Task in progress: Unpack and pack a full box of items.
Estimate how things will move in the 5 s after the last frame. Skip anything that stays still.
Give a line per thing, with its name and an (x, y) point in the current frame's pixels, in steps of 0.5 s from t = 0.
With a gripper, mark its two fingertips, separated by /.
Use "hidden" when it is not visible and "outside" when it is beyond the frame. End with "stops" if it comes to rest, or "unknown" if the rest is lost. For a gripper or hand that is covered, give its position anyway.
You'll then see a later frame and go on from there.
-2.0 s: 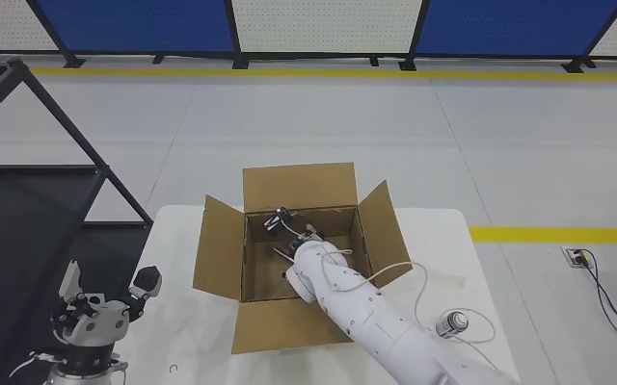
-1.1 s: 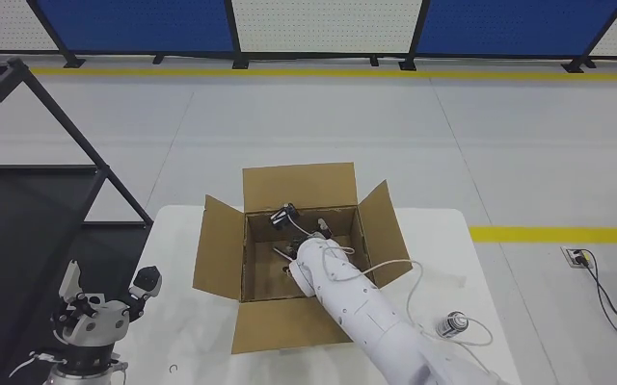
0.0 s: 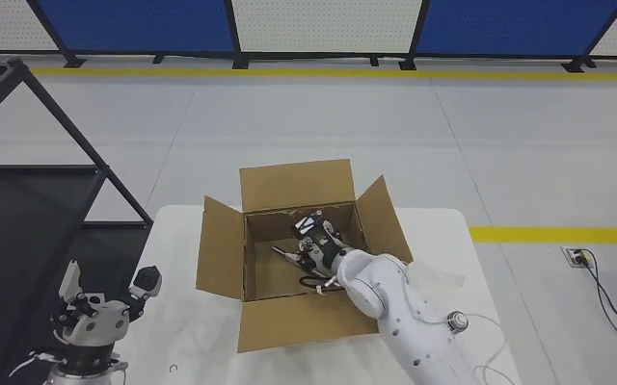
small spray can: (451, 324) hidden hidden (451, 324) (451, 324) (451, 323) (449, 310) (415, 271) (326, 256) (312, 240) (325, 239)
robot's right gripper: (282, 258)/(324, 224) (288, 297)/(322, 235) (291, 301)/(324, 236) (401, 355)/(437, 280) (445, 353)/(491, 314) (441, 336)/(485, 308) (447, 312)/(458, 304) (410, 278)/(426, 261) (305, 262)/(316, 244) (300, 243)/(310, 229) (311, 241)/(321, 230)

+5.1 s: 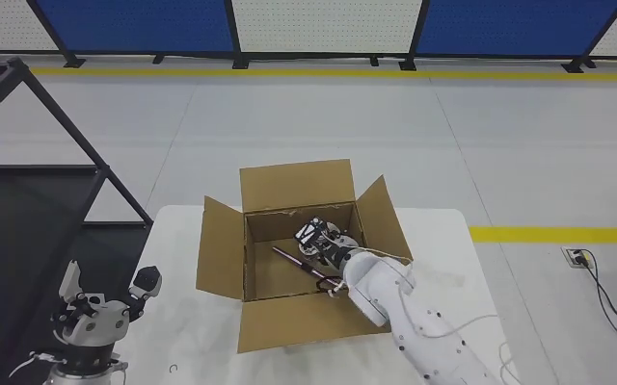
cardboard box: (305, 254) (305, 254) (305, 254) (305, 254) (305, 254) (305, 254) (305, 254) (305, 254) (305, 265) (304, 275) (301, 281)
small spray can: (328, 239) (336, 245) (337, 248) (338, 251) (338, 251) (338, 251) (338, 251) (338, 251) (340, 261) (339, 270) (335, 274)
round metal part: (309, 247) (309, 247) (309, 247) (309, 247) (309, 247) (309, 247) (309, 247) (309, 247) (311, 256) (309, 264) (305, 269)
metal rod with black band: (307, 268) (307, 268) (307, 268) (307, 268) (307, 268) (307, 268) (307, 268) (307, 268) (308, 277) (306, 285) (302, 291)
robot's left gripper: (159, 270)/(67, 263) (159, 270)/(67, 263) (159, 270)/(67, 263) (156, 269)/(64, 262) (148, 286)/(44, 292) (175, 325)/(76, 322) (176, 322)/(79, 319) (170, 312)/(72, 311) (156, 295)/(53, 293) (142, 278)/(36, 274) (113, 288)/(7, 287)
robot's right gripper: (315, 241)/(325, 231) (321, 245)/(331, 237) (310, 253)/(342, 227) (298, 263)/(340, 222) (346, 254)/(401, 215) (386, 243)/(442, 223) (378, 259)/(428, 232) (383, 254)/(414, 240) (402, 261)/(403, 261) (394, 281)/(394, 280) (379, 275)/(411, 253)

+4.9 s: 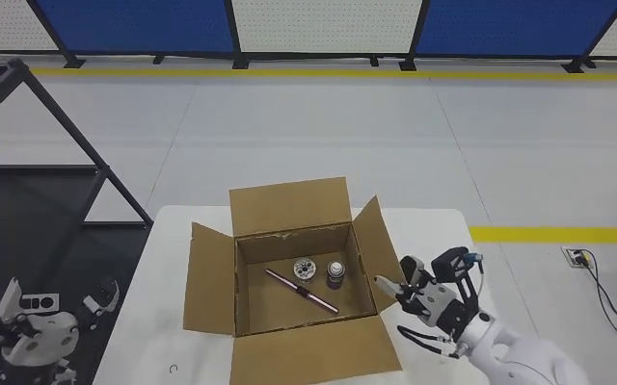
robot's left gripper: (118, 281)/(9, 282) (155, 306)/(89, 289) (166, 299)/(116, 278) (206, 288)/(172, 261) (238, 282)/(213, 252) (242, 279)/(217, 246) (262, 282)/(243, 245) (270, 285)/(262, 245) (273, 288)/(267, 248) (273, 287)/(263, 248) (270, 284)/(250, 246)
robot's right gripper: (374, 281)/(402, 262) (418, 246)/(442, 242) (412, 247)/(427, 246) (406, 265)/(406, 261) (362, 288)/(365, 275) (356, 285)/(359, 274) (306, 263)/(328, 266) (291, 273)/(324, 272) (288, 280)/(327, 280) (289, 281)/(330, 281) (286, 282)/(321, 276)

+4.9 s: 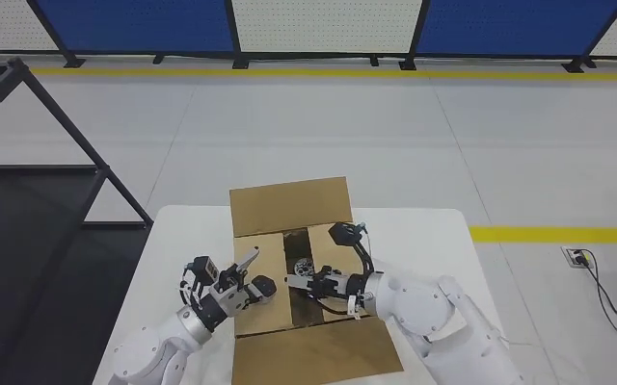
robot's left gripper: (271, 285)/(254, 247) (258, 278)/(220, 240) (240, 275)/(197, 239) (222, 265)/(170, 230) (183, 241)/(120, 210) (184, 241)/(120, 210) (184, 241)/(120, 210) (176, 235)/(111, 206) (187, 218)/(125, 186) (199, 214)/(152, 178) (205, 206)/(176, 168)
robot's right gripper: (285, 279)/(323, 276) (327, 306)/(341, 286) (370, 334)/(376, 303) (390, 337)/(392, 312) outside/(399, 370) outside/(373, 363) (331, 321)/(344, 291) (342, 280)/(357, 267) (342, 282)/(360, 272) (341, 284)/(358, 274) (338, 288)/(357, 277)

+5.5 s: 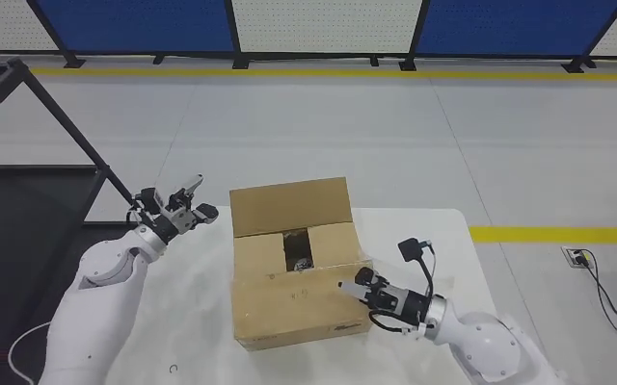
robot's left gripper: (213, 211)/(198, 175) (228, 209)/(228, 180) (239, 202)/(226, 181) (248, 225)/(224, 211) (253, 259)/(239, 234) (257, 268)/(248, 239) (257, 271)/(254, 243) stops
robot's right gripper: (339, 285)/(358, 276) (345, 294)/(362, 283) (338, 278)/(359, 276) (333, 272)/(355, 272) (332, 268)/(353, 270) (331, 266)/(353, 268) (354, 256)/(370, 263) (403, 267)/(407, 288) (400, 278)/(403, 303) (405, 273)/(397, 303) (419, 256)/(398, 280)

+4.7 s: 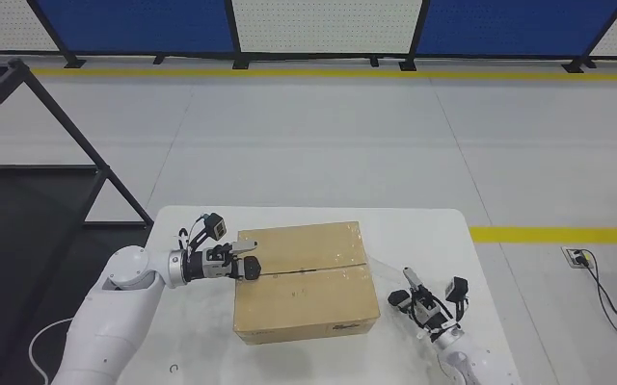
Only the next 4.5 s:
clear tape strip: (411, 273) (413, 268) (415, 260) (415, 260) (413, 251) (404, 250) (391, 246) (362, 245) (329, 255) (315, 265)
robot's right gripper: (407, 267)/(393, 294) (423, 247)/(400, 270) (444, 232)/(416, 252) (469, 232)/(437, 254) (467, 221)/(431, 239) (422, 238)/(396, 245) (383, 242)/(372, 238) (320, 244)/(332, 237) (267, 258)/(300, 248) (245, 280)/(285, 266)

